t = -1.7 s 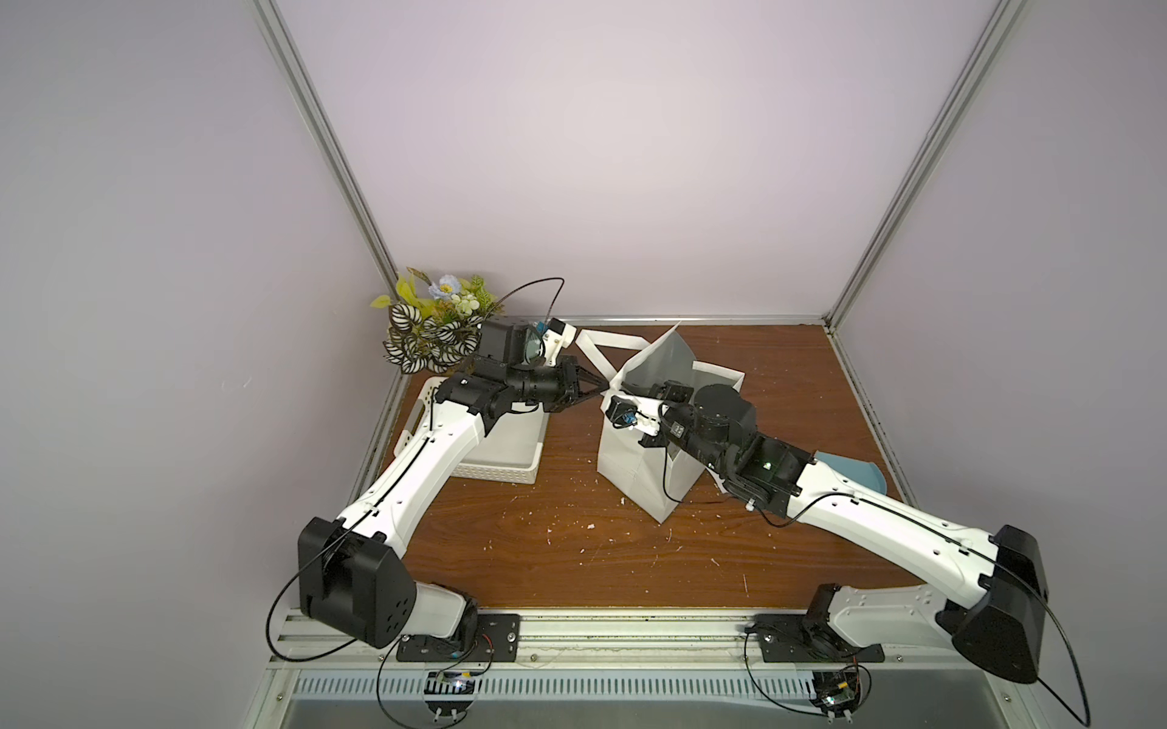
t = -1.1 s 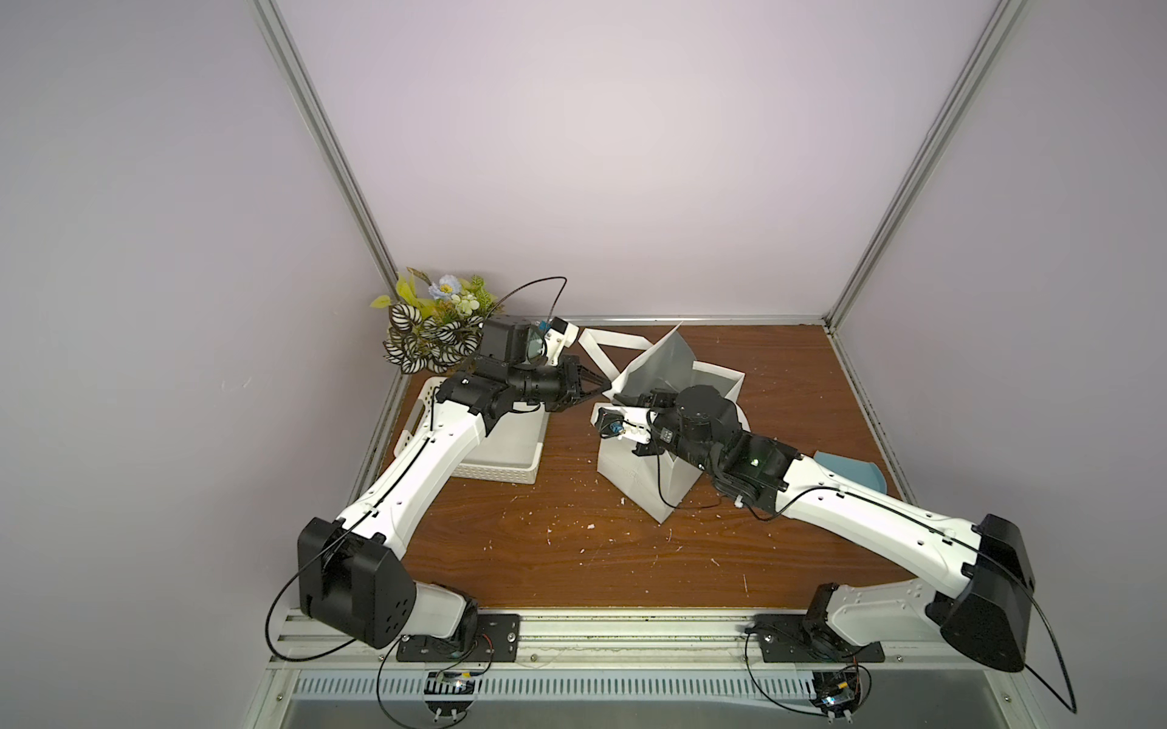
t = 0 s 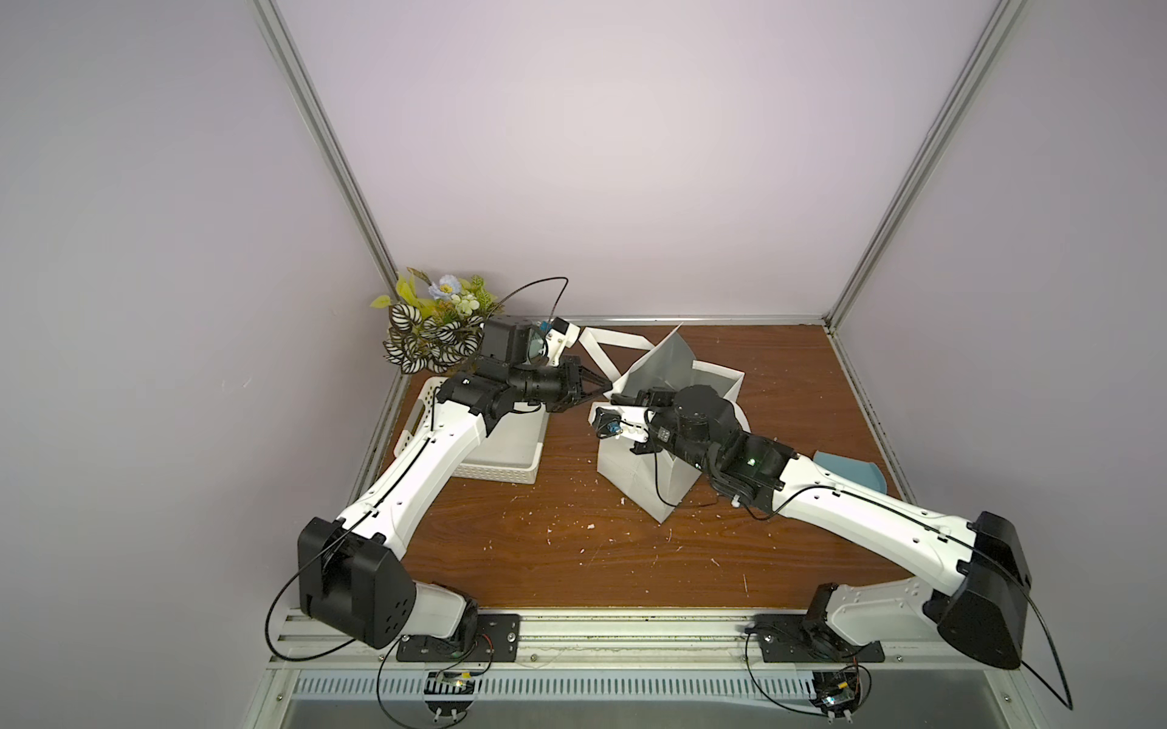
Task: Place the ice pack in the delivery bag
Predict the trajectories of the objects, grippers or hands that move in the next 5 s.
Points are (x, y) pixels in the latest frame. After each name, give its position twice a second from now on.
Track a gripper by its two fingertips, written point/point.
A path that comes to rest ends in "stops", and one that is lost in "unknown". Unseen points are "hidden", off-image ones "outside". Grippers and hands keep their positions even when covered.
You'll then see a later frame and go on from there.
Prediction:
robot's right gripper: (612, 399)/(613, 395) (612, 389)/(612, 389) (632, 370)/(632, 370) (657, 350)/(660, 346) (618, 405)/(624, 388) (613, 409)/(618, 394) (614, 402)/(618, 391) (613, 397)/(616, 388) (612, 392)/(612, 392) (658, 348)/(658, 348) (729, 308)/(729, 308)

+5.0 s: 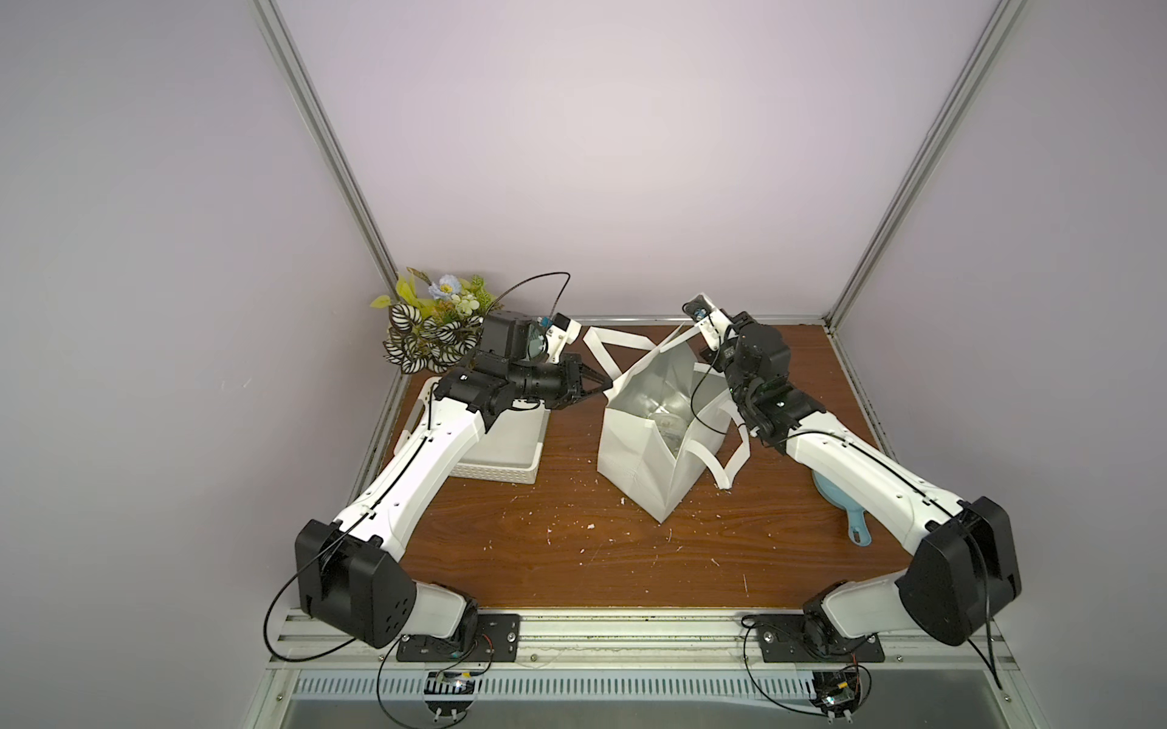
robot's left gripper: (610, 384)/(610, 383) (608, 382)/(609, 382) (602, 380)/(611, 375) (558, 364)/(581, 361) (553, 418)/(577, 425) (586, 424)/(607, 446) (619, 435)/(635, 463) (625, 421)/(643, 447) (626, 438)/(643, 464) (638, 440)/(655, 461) (645, 439)/(657, 447)
robot's right gripper: (722, 310)/(723, 310) (802, 296)/(802, 296) (788, 336)/(820, 332) (774, 331)/(820, 327) (711, 427)/(733, 412) (677, 448)/(691, 435) (660, 447)/(672, 435) (654, 442)/(666, 429) stops

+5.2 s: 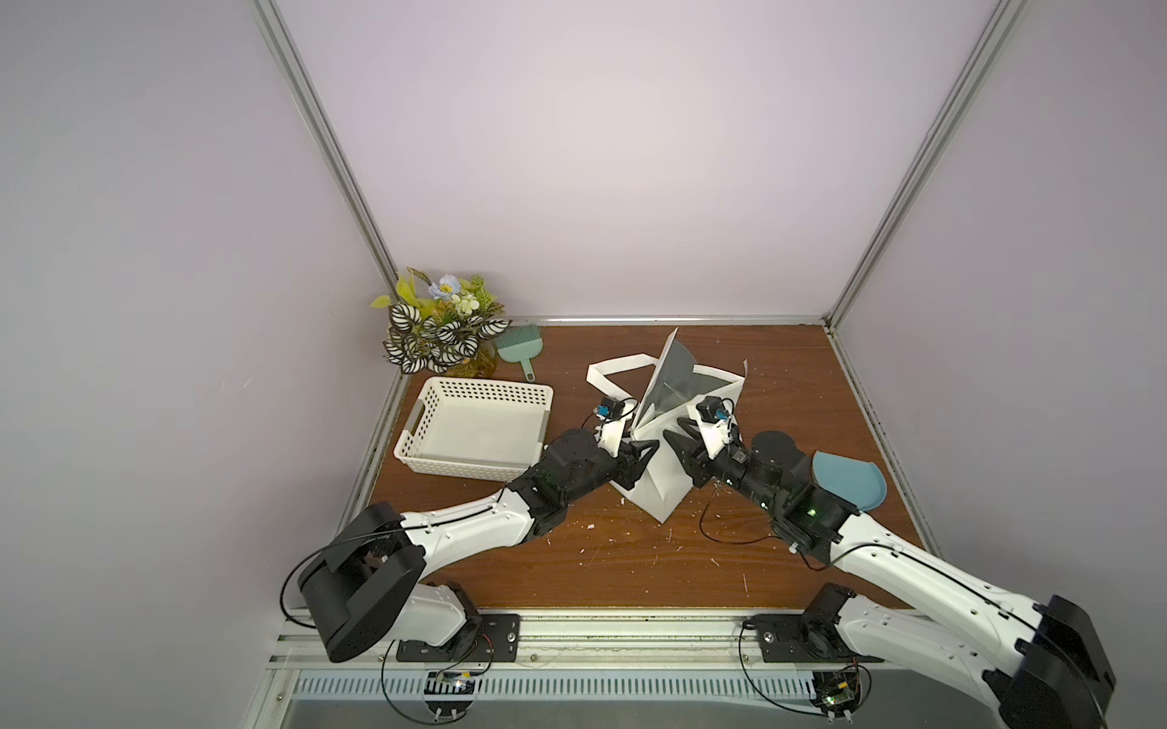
robot's left gripper: (644, 436)/(657, 443) (641, 435)/(659, 444) (637, 441)/(660, 451) (645, 445)/(657, 450) (647, 442)/(664, 451) (650, 446)/(661, 451) (654, 447)/(659, 449) (662, 443)/(669, 447) stops
robot's right gripper: (664, 432)/(678, 420) (674, 471)/(683, 463) (668, 468)/(676, 460) (666, 467)/(675, 459) (666, 464)/(675, 455) (665, 461)/(675, 452) (666, 456)/(676, 446) (681, 417)/(695, 411) (691, 396)/(707, 397) (666, 384)/(673, 386) (665, 385)/(673, 388)

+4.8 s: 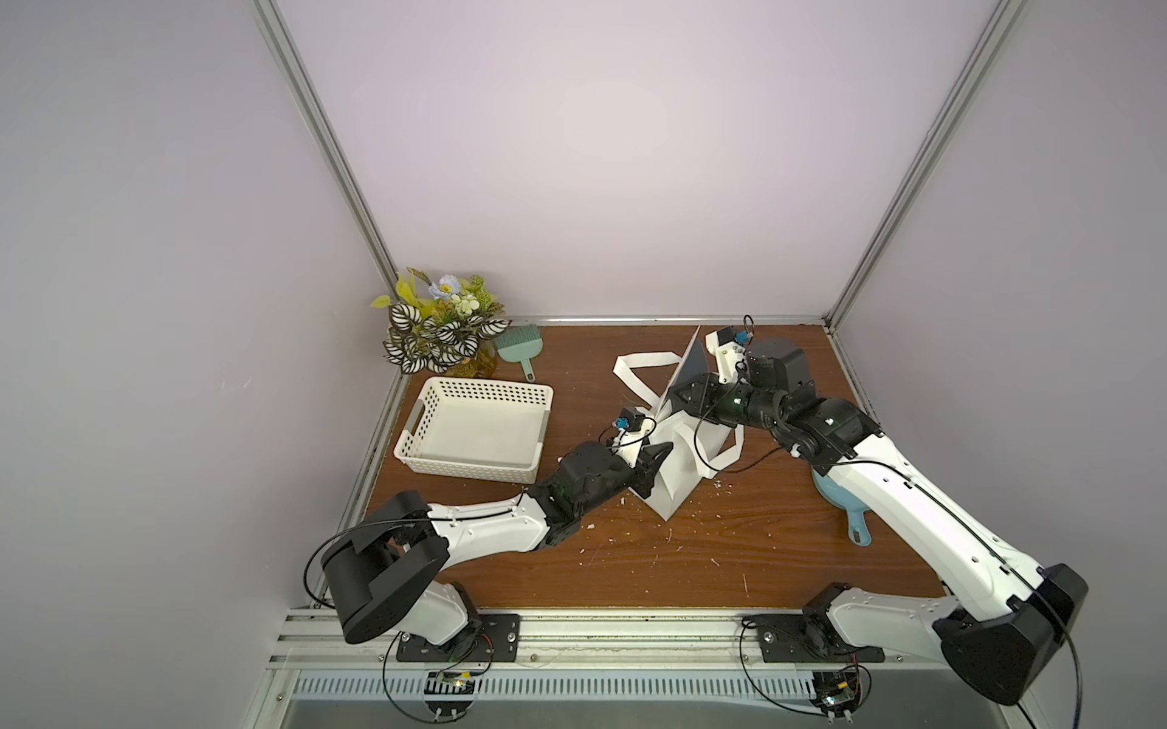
robot's right gripper: (668, 389)/(673, 391) (665, 384)/(671, 386) (680, 394)/(681, 394) (688, 418)/(688, 419) (698, 428)/(699, 428) (678, 421)/(680, 420) (672, 419)/(674, 418) (728, 396)/(749, 394) (729, 425)/(756, 418) (724, 408)/(733, 404) (711, 393)/(719, 389)

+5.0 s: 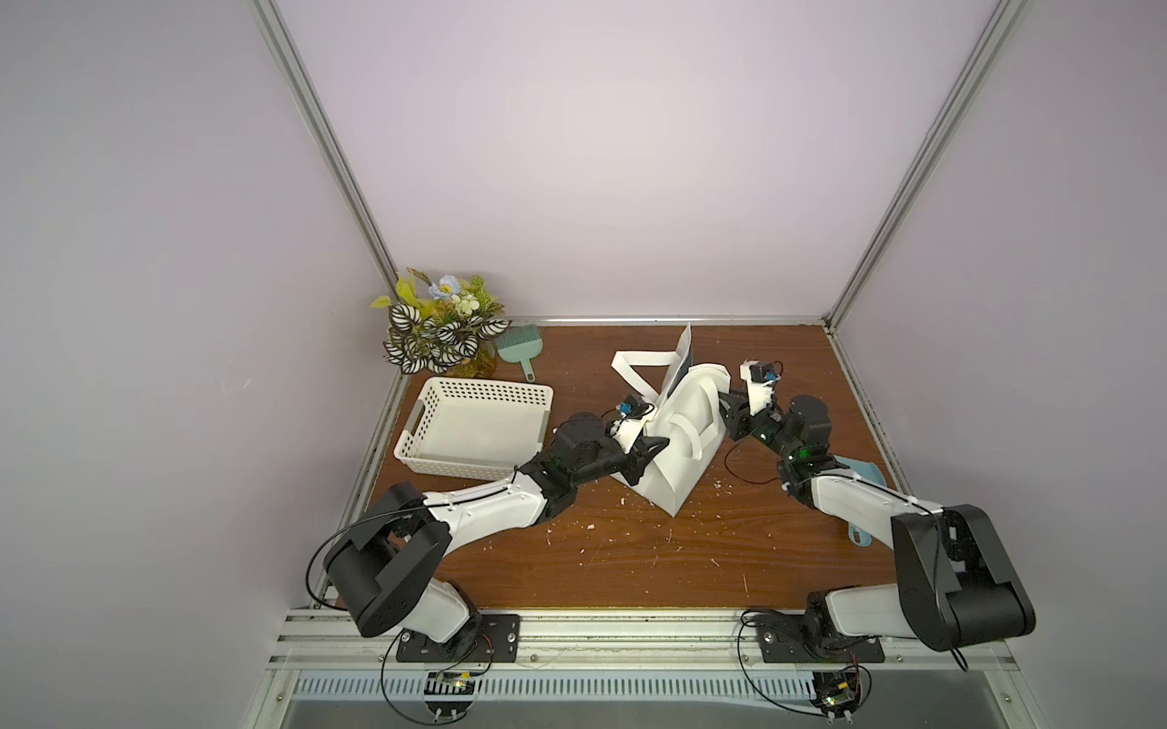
robot's right gripper: (711, 392)/(718, 389) (722, 365)/(746, 363) (700, 372)/(727, 374) (725, 345)/(753, 347) (661, 369)/(687, 373) (667, 387)/(687, 390) (669, 394)/(687, 397) (663, 400)/(680, 403) (657, 407)/(673, 410) (650, 412)/(665, 416) (646, 420)/(661, 422)

